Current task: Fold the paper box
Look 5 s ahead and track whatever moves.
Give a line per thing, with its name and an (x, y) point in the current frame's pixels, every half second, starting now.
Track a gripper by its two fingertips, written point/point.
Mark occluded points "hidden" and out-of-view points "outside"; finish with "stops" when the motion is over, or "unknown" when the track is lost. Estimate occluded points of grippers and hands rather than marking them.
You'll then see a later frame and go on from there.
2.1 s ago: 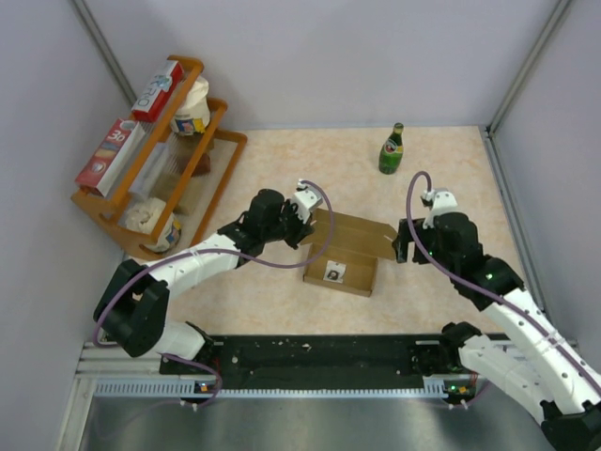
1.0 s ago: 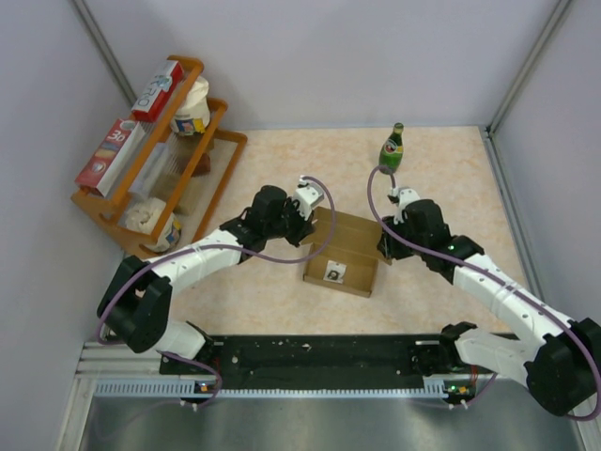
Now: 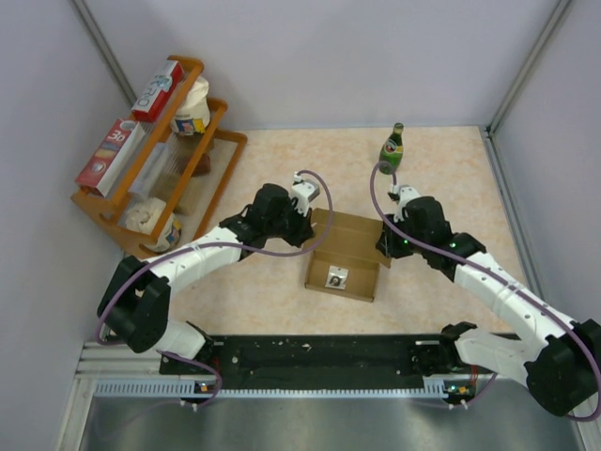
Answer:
brown cardboard box: (346, 256) (343, 256) (342, 254) (340, 245) (336, 248) (337, 260) (340, 265) (343, 268) (343, 274) stops
robot's left gripper: (314, 234)/(314, 234) (311, 236)/(311, 236) (310, 235)/(310, 235) (308, 229)/(308, 229) (301, 236)/(301, 236) (303, 247)/(303, 247) (306, 251)/(306, 251) (305, 258)/(305, 258) (302, 262)/(307, 261) (293, 267)/(308, 266) (291, 275)/(302, 276)
robot's right gripper: (377, 245)/(383, 244) (382, 248)/(388, 246) (383, 248)/(383, 248) (377, 234)/(377, 234) (368, 236)/(369, 236) (371, 245)/(371, 245) (373, 251)/(373, 251) (373, 261)/(373, 261) (376, 266)/(376, 266) (376, 267)/(376, 267) (383, 265)/(384, 265)

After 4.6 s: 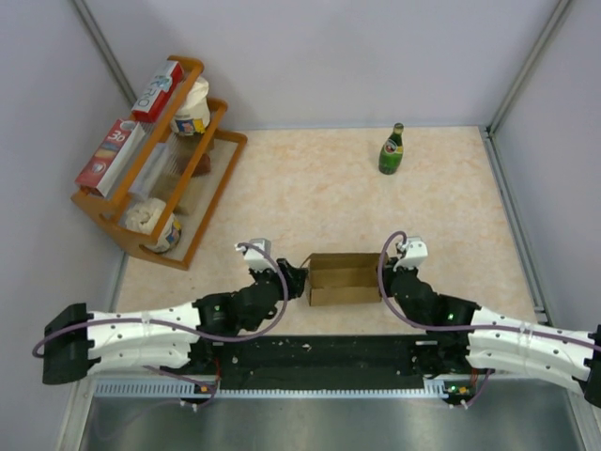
robot's left gripper: (291, 269)/(306, 269) (287, 271)/(298, 273) (269, 261)/(282, 262) (265, 258)/(280, 260) (271, 229)/(288, 231) (333, 232)/(343, 237) (343, 250)/(350, 254) (343, 257)/(350, 261) (344, 268)/(350, 272) (340, 284)/(345, 287) (333, 286)/(338, 289)
robot's right gripper: (378, 266)/(379, 266) (382, 264)/(383, 264) (382, 258)/(383, 258) (378, 257)/(379, 257) (376, 263)/(377, 262) (375, 267)/(380, 266) (377, 274)/(390, 273) (379, 276)/(393, 276) (384, 259)/(399, 257) (371, 259)/(387, 255) (368, 265)/(385, 263)

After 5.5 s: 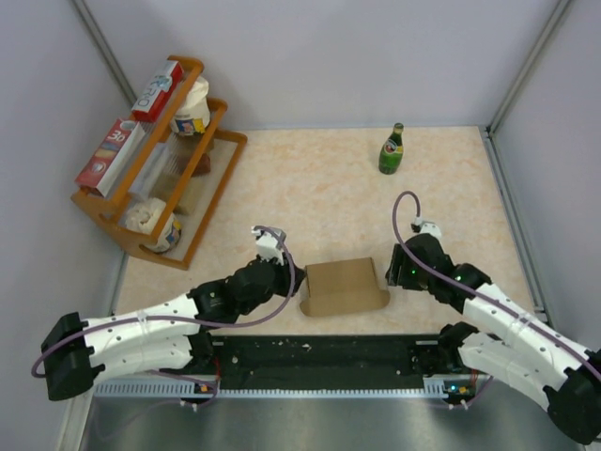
robot's left gripper: (299, 270)/(305, 272) (285, 278)/(285, 278) (303, 284)/(303, 284) (308, 275)/(308, 275) (301, 265)/(302, 265) (286, 265)/(297, 268) (273, 261)/(294, 265) (271, 261)/(293, 265) (266, 258)/(290, 262) (266, 256)/(291, 261) (279, 262)/(301, 270)
robot's right gripper: (388, 275)/(406, 277) (392, 276)/(398, 277) (380, 273)/(383, 273) (379, 276)/(381, 276) (379, 268)/(389, 269) (379, 265)/(400, 267) (383, 260)/(409, 267) (384, 266)/(414, 274) (388, 260)/(417, 268) (385, 257)/(414, 262) (371, 269)/(400, 269)

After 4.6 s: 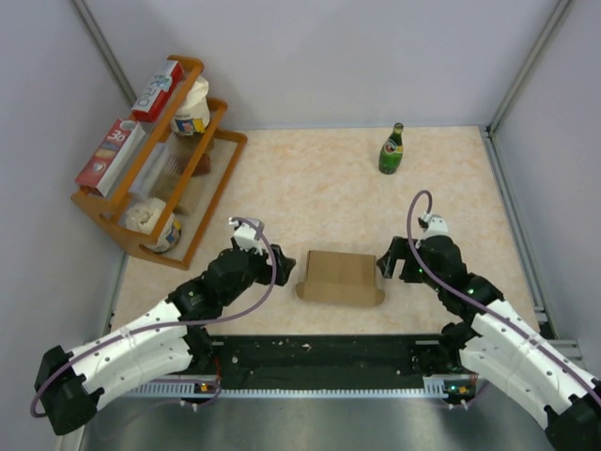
robot's left gripper: (269, 255)/(294, 261) (284, 269)/(306, 277) (292, 281)/(313, 289) (296, 286)/(317, 294) (301, 282)/(322, 291) (302, 282)/(323, 291) (303, 286)/(322, 295) (306, 291)/(320, 298) (306, 292)/(319, 298) (304, 290)/(316, 296) (302, 291)/(313, 296)
robot's right gripper: (379, 261)/(407, 262) (367, 277)/(396, 276) (361, 283)/(386, 284) (360, 292)/(381, 292) (361, 296)/(381, 296) (361, 297)/(380, 296) (362, 296)/(377, 296) stops

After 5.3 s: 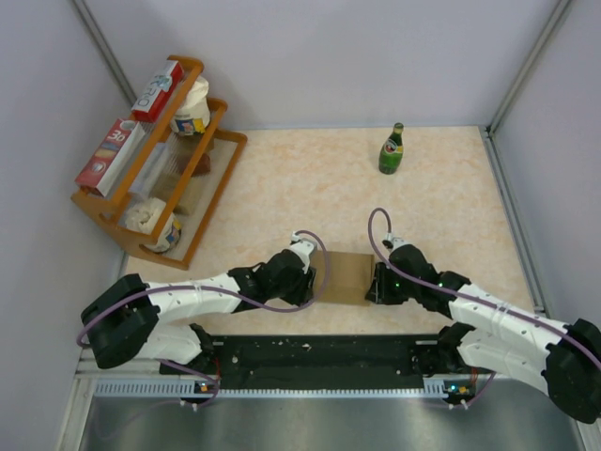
robot's left gripper: (301, 289)/(312, 295) (299, 286)/(310, 292) (299, 286)/(310, 292) (297, 285)/(310, 291) (295, 282)/(308, 288) (293, 278)/(307, 283) (287, 271)/(301, 274) (313, 292)/(313, 292) (334, 294)/(334, 294) (334, 303)/(334, 303) (332, 310)/(332, 310)
robot's right gripper: (367, 297)/(373, 296) (364, 275)/(375, 273) (351, 264)/(352, 263) (344, 263)/(345, 263) (343, 263)/(344, 263) (342, 263)/(344, 263) (348, 254)/(350, 254) (377, 256)/(379, 255) (374, 264)/(376, 264) (369, 277)/(371, 277) (372, 290)/(374, 290)

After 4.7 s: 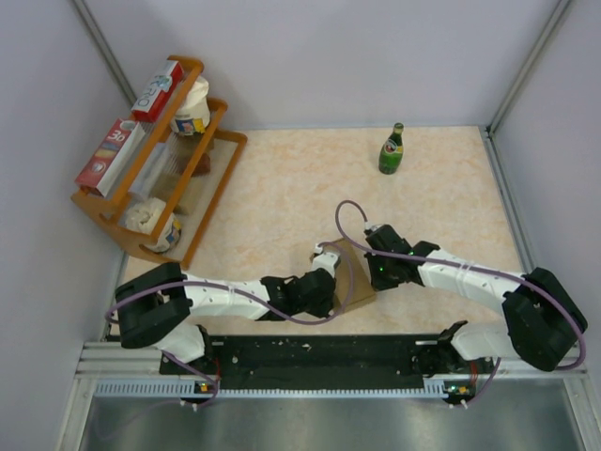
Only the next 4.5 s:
robot's left gripper: (332, 305)/(332, 305) (332, 312)/(332, 312) (334, 313)/(334, 313) (335, 316)/(335, 316) (325, 308)/(325, 308) (300, 278)/(300, 278) (313, 262)/(313, 262) (309, 260)/(309, 260) (314, 258)/(314, 258) (316, 257)/(316, 257)
robot's right gripper: (373, 287)/(375, 286) (370, 292)/(372, 292) (370, 299)/(371, 298) (367, 303)/(369, 303) (372, 293)/(375, 293) (371, 255)/(371, 255) (363, 254)/(364, 254) (355, 252)/(356, 252) (353, 253)/(353, 253) (351, 255)/(351, 255)

